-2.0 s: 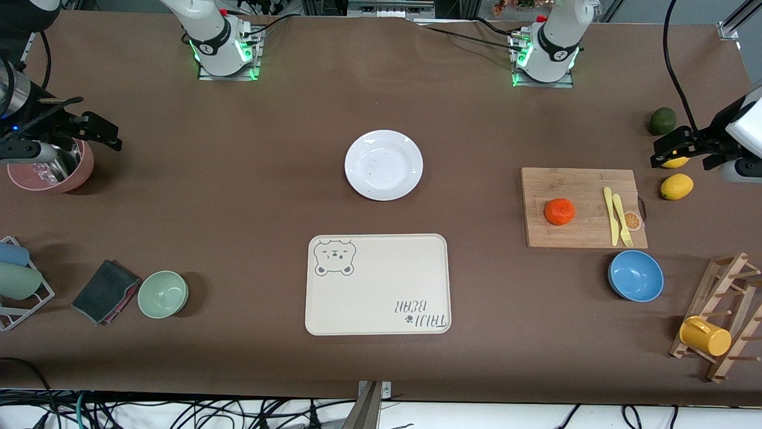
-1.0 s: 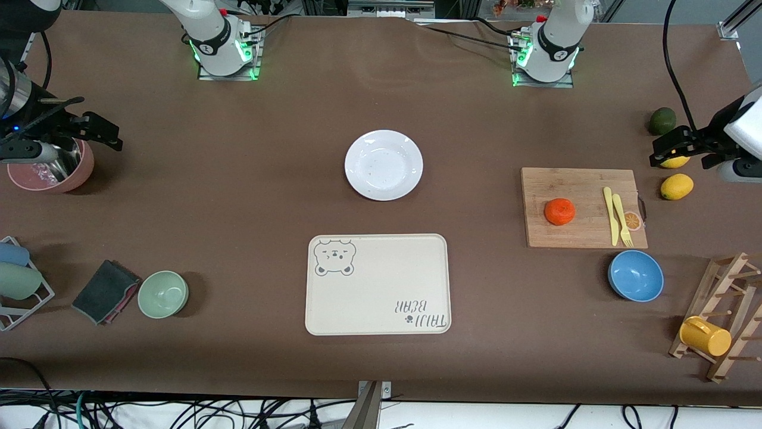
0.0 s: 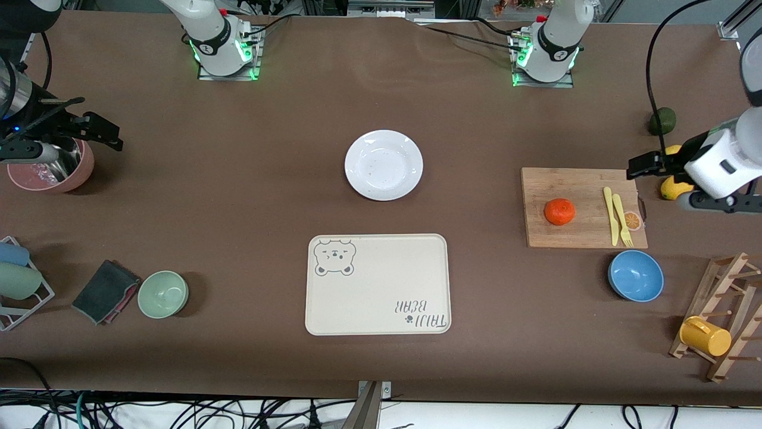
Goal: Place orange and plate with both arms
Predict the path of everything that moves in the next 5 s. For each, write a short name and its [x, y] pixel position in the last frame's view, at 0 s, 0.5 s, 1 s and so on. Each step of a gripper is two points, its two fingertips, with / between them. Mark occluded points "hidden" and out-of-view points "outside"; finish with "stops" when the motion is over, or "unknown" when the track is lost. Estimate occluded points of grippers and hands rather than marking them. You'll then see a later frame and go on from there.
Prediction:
orange: [560, 211] [560, 211] [560, 211] [560, 211] [560, 211] [560, 211] [544, 206] [494, 190] [430, 166] [393, 157] [383, 159]
robot's left gripper: [630, 174]/[674, 177] [595, 192]/[632, 196] [568, 211]/[603, 215] [558, 216]/[590, 220] [548, 214]/[579, 216] [550, 214]/[572, 216] [541, 213]/[563, 212] [480, 195]/[502, 192] [418, 173]/[440, 167] [379, 161]/[400, 152] [374, 164]/[394, 156]

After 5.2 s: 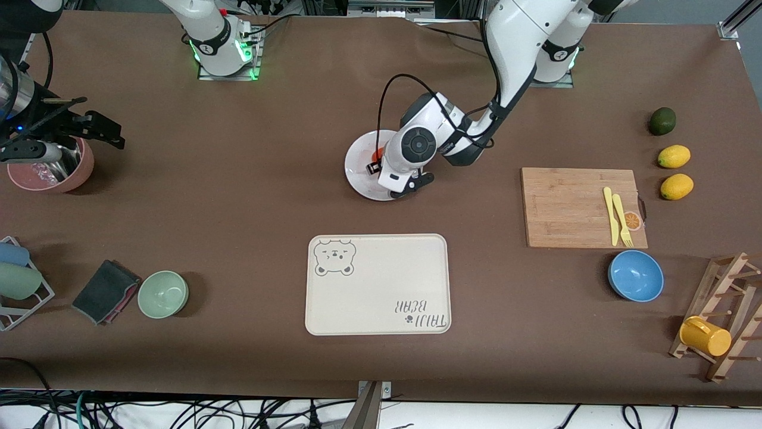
robot's left gripper: [375, 166]/[395, 157] [386, 182]/[415, 166] [485, 223]/[516, 210] [563, 241]/[597, 236] [625, 240]/[665, 236] [639, 212]/[682, 209] [639, 173]/[684, 174] [645, 166]/[692, 167] [645, 168]/[693, 169] stops
robot's right gripper: [76, 145]/[121, 145] [76, 145]/[121, 144] [76, 145]/[121, 144] [76, 145]/[121, 144] [76, 145]/[121, 144] [78, 141]/[122, 141] [79, 141]/[123, 140] [150, 147]/[185, 142] [264, 177]/[288, 175] [307, 172]/[324, 163] [333, 176]/[347, 167]

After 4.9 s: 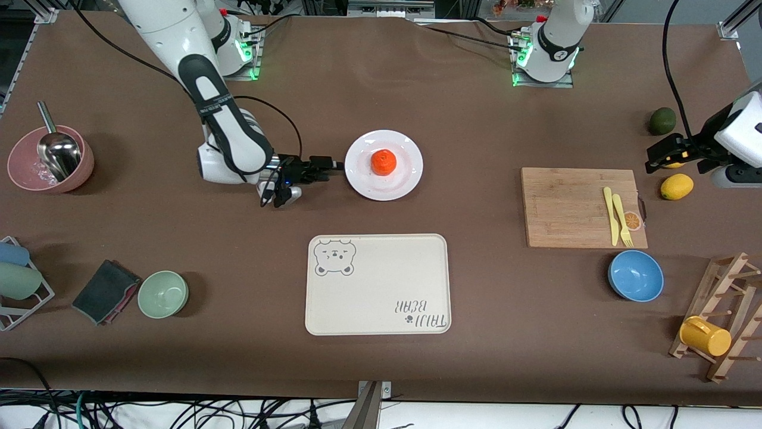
orange: [383, 162] [386, 165] [388, 168] [390, 170] [398, 201] [381, 257] [383, 273] stops
white plate: [383, 164] [385, 167] [387, 169] [388, 172] [396, 201] [379, 259] [381, 274] stops
robot's right gripper: [329, 176]/[342, 166] [350, 174]/[363, 167] [357, 172]/[359, 171] [360, 177]/[361, 176] [365, 206]/[366, 206] [347, 259]/[348, 258] [351, 271]/[352, 271] [341, 278]/[352, 273] [311, 280]/[339, 267] [220, 245]/[256, 229] [113, 155]/[157, 143]

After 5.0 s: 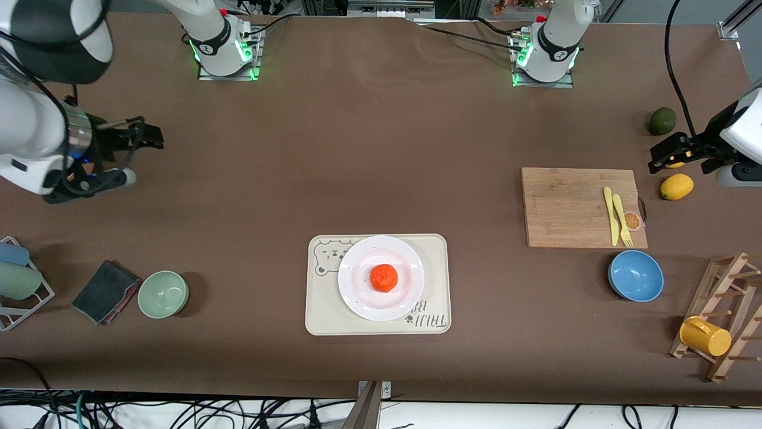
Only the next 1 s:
robot's right gripper: [114, 155]/[158, 143] [105, 157]/[149, 150] [79, 141]/[125, 136]

